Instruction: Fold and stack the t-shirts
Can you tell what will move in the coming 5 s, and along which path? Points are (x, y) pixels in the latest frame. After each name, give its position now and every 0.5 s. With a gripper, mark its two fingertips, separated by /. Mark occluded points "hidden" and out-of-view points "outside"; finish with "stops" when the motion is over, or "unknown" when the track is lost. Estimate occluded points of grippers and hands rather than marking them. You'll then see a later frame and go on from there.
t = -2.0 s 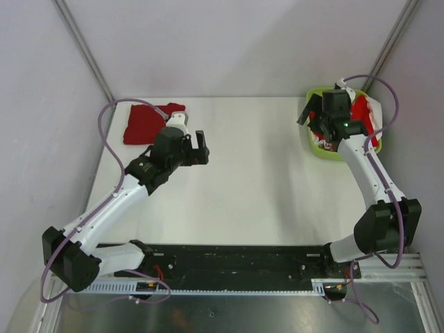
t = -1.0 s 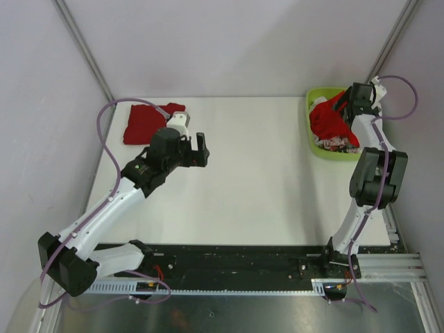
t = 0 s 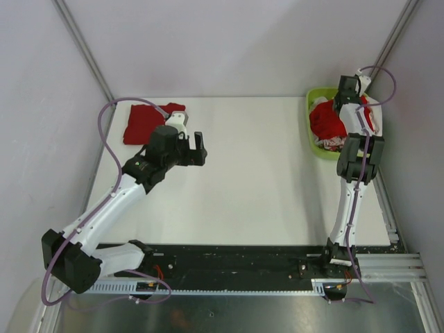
bright red t-shirt with teddy bear print: (341, 120) (341, 115) (336, 110) (289, 139) (247, 166) (247, 166) (247, 166) (247, 166) (247, 166) (247, 165) (243, 163)
robot's left gripper: (182, 151)/(205, 152) (182, 150)/(205, 152) (182, 151)/(205, 152) (178, 153)/(201, 154) (181, 178)/(203, 178) (206, 191)/(224, 194) (232, 206)/(247, 206) (241, 199)/(248, 198) (234, 202)/(245, 199) (240, 200)/(240, 200) (193, 169)/(193, 169)
robot's right gripper: (344, 109)/(344, 109) (363, 87)/(363, 87) (369, 47)/(369, 47) (287, 87)/(287, 87) (241, 133)/(261, 136) (270, 146)/(290, 152) (268, 179)/(281, 181) (255, 184)/(268, 185) (252, 181)/(263, 181) (262, 177)/(262, 177) (275, 168)/(275, 168)

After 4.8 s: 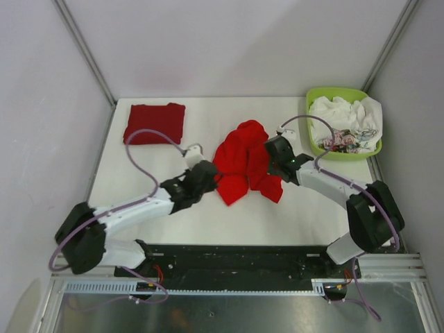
bright red t-shirt with teddy bear print: (247, 163) (234, 164) (231, 164) (231, 164) (230, 157) (222, 163) (230, 170) stops
robot's left gripper: (213, 178)/(213, 178) (176, 167)/(176, 167) (180, 162)/(180, 162) (180, 162)/(180, 162) (175, 152)/(175, 152) (166, 119)/(166, 119) (198, 133)/(217, 133) (233, 168)/(248, 171) (259, 187)/(273, 193) (252, 195)/(252, 195) (241, 186)/(255, 189)
robot's right gripper: (274, 169)/(274, 169) (263, 180)/(269, 181) (255, 188)/(262, 188) (252, 193)/(258, 193) (270, 157)/(270, 157) (297, 149)/(297, 149) (294, 175)/(298, 177) (292, 167)/(302, 171) (293, 162)/(305, 167) (277, 168)/(291, 172) (283, 172)/(284, 172)

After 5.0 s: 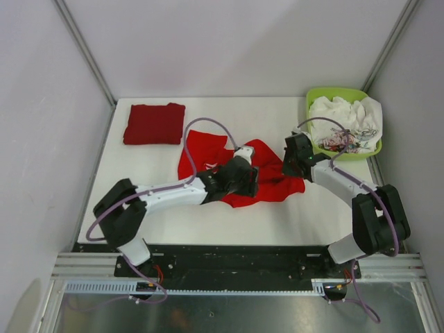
robot's left gripper: (244, 185)/(258, 189) (266, 186)/(279, 192) (243, 192)/(243, 192) (173, 174)/(173, 174) (170, 174)/(170, 174) (176, 170)/(176, 170) (178, 170)/(178, 170) (178, 169)/(178, 169) (180, 160)/(180, 160) (182, 158)/(182, 158) (178, 161)/(178, 161)
robot's right gripper: (285, 171)/(285, 171) (290, 165)/(290, 165) (293, 158)/(293, 158) (314, 145)/(314, 145) (299, 134)/(317, 141) (274, 182)/(286, 186) (270, 202)/(279, 205) (274, 203)/(274, 203) (285, 177)/(285, 177) (289, 184)/(289, 184) (287, 198)/(294, 199)

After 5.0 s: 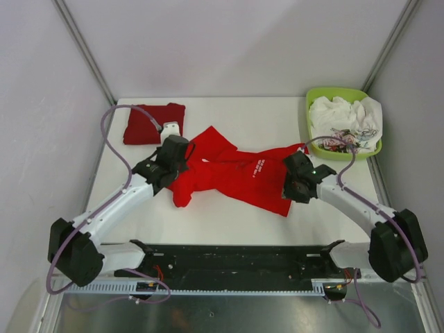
robot's left gripper: (178, 161)/(178, 161) (184, 163)/(184, 163) (184, 163)/(184, 163) (186, 163)/(186, 163) (192, 180)/(201, 180) (185, 201)/(193, 199) (172, 217)/(182, 210) (176, 209)/(176, 209) (165, 172)/(179, 167) (167, 201)/(174, 197) (173, 208)/(179, 202)
robot's right gripper: (286, 198)/(296, 200) (283, 208)/(293, 212) (282, 210)/(290, 214) (284, 210)/(285, 211) (326, 181)/(326, 181) (328, 186)/(328, 186) (328, 187)/(328, 187) (328, 187)/(328, 187) (327, 188)/(327, 188) (323, 186)/(323, 186) (322, 185)/(322, 185)

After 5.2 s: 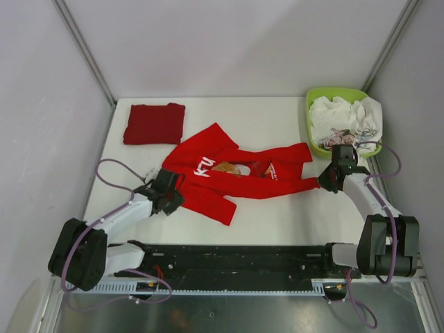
bright red t-shirt with teddy bear print: (230, 173) (228, 174) (228, 171) (236, 157) (229, 161) (224, 92) (225, 108) (225, 146) (224, 155) (224, 162) (224, 160)
robot's left gripper: (176, 207)/(182, 202) (179, 201)/(184, 198) (163, 174)/(163, 174) (107, 141)/(107, 141) (114, 103)/(114, 103) (144, 10)/(144, 10) (130, 68)/(130, 68) (150, 178)/(150, 178) (141, 190)/(141, 190) (143, 206)/(143, 206) (150, 181)/(150, 181)
robot's right gripper: (321, 185)/(321, 185) (319, 184)/(319, 184) (322, 176)/(322, 176) (358, 132)/(358, 132) (354, 109)/(354, 109) (339, 68)/(339, 68) (327, 105)/(327, 105) (312, 181)/(312, 181) (315, 196)/(315, 196) (319, 201)/(319, 201) (312, 194)/(312, 194)

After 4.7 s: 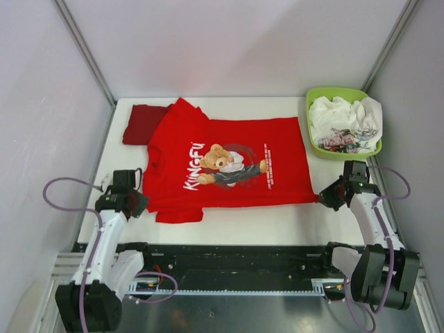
robot's left gripper: (144, 206)/(144, 206) (154, 174)/(154, 174) (155, 169)/(155, 169) (155, 165)/(155, 165) (148, 179)/(148, 179) (141, 203)/(149, 197) (148, 206)/(155, 199) (153, 222)/(161, 216) (159, 202)/(159, 202) (151, 221)/(156, 216) (155, 218)/(158, 215)
robot's right gripper: (319, 200)/(319, 200) (312, 183)/(312, 183) (313, 176)/(313, 176) (311, 173)/(311, 173) (316, 176)/(316, 176) (312, 211)/(316, 216) (282, 196)/(294, 200) (267, 189)/(279, 191) (266, 185)/(277, 187) (263, 188)/(274, 190) (262, 189)/(274, 190)

